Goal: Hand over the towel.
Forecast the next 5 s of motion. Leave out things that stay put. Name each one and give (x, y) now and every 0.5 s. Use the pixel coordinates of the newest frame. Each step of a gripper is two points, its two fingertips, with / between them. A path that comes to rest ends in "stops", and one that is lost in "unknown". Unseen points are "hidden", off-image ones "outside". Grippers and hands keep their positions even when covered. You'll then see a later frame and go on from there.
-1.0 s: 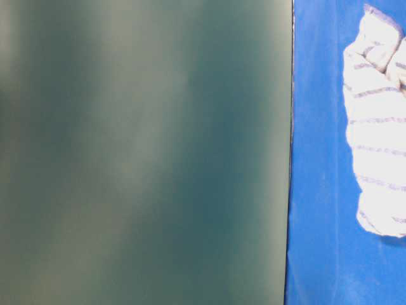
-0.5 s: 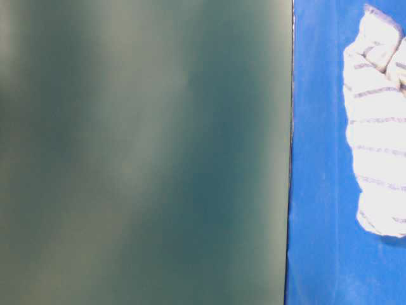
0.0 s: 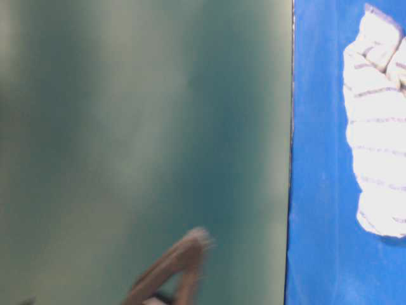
white towel with blue stripes: (379, 124) (379, 120) (377, 116) (308, 141) (162, 181) (107, 196) (110, 194) (136, 229) (136, 237) (136, 233) (127, 182)
left gripper: (199, 231)/(208, 240) (302, 213)/(308, 221) (400, 196)/(403, 203) (251, 202)/(257, 206) (105, 244)/(114, 249) (50, 259)/(60, 265) (52, 258)/(62, 263) (55, 255)/(64, 261) (59, 252)/(69, 257) (58, 253)/(71, 258) (49, 267)/(74, 271)
right gripper: outside outside outside outside outside outside (89, 112)/(103, 116) (127, 218)/(139, 222) (124, 212)/(136, 216) (123, 205)/(135, 209) (112, 150)/(124, 154)

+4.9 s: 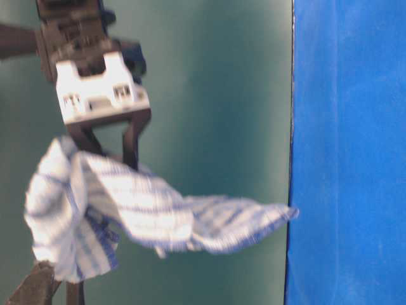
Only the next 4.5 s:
white towel with blue stripes: (133, 210) (102, 78) (154, 92) (336, 156) (368, 162) (369, 162) stops
left gripper: (46, 261)/(75, 266) (61, 289)/(69, 291) (61, 292)/(70, 294) (64, 290)/(74, 293) (68, 290)/(77, 293) (69, 291)/(79, 293) (70, 291)/(80, 293) (71, 292)/(81, 294) outside outside
right gripper: (119, 180)/(131, 184) (89, 41)/(101, 45) (134, 51)/(146, 51) (321, 136)/(328, 130) (378, 136)/(383, 128) (280, 107)/(288, 102) (181, 78)/(191, 75) (83, 50)/(95, 48) outside outside

